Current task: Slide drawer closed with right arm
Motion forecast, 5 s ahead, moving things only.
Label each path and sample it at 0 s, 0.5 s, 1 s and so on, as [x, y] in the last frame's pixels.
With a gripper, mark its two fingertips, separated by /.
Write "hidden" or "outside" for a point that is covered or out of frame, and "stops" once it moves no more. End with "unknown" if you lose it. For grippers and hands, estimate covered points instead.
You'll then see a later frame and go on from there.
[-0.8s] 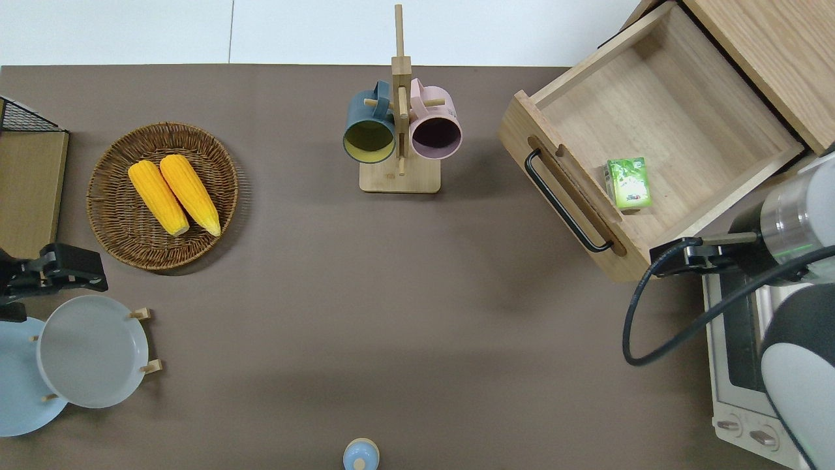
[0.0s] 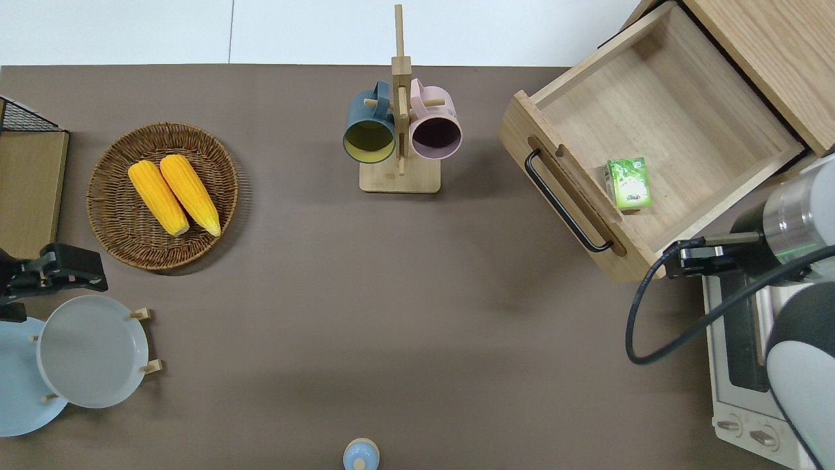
wooden drawer with black handle: [655, 141] [655, 141] [655, 141] [655, 141] [655, 141] [655, 141] [655, 141] [655, 141] [655, 141] [667, 133] [683, 122]
robot's right gripper: [723, 269]/[674, 271] [696, 272]/[695, 272] [687, 293]/[687, 293] [648, 328]/[647, 328] [579, 334]/[578, 333] [535, 326]/[535, 326] [512, 311]/[511, 311] [515, 285]/[514, 285] [528, 257]/[527, 257] [550, 232]/[549, 232] [560, 206]/[560, 206]

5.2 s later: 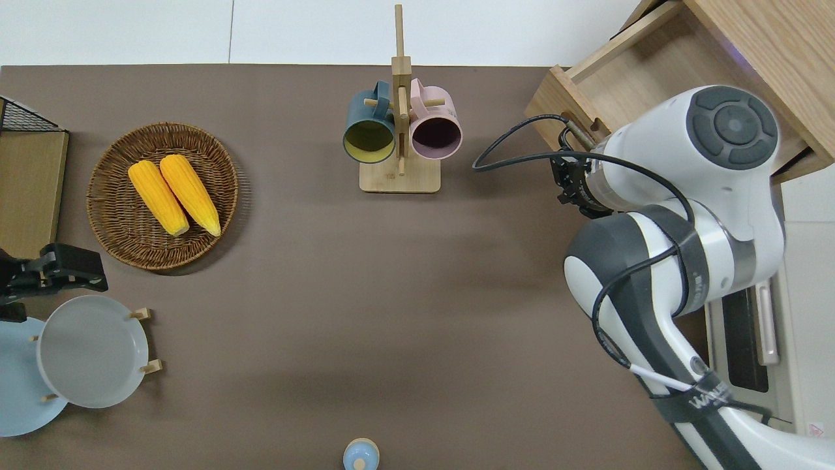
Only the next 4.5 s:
wooden drawer with black handle: [689, 117] [720, 95] [750, 73] [772, 58] [786, 48] [796, 40] stops
robot's right gripper: [566, 197]/[566, 197] [589, 175]/[588, 175] [612, 152]/[611, 152] [631, 136]/[630, 136] [653, 119]/[653, 119] [661, 113]/[660, 112] [661, 111]/[660, 111] [652, 137]/[651, 136] [679, 198]/[646, 190] [749, 225]/[679, 226]

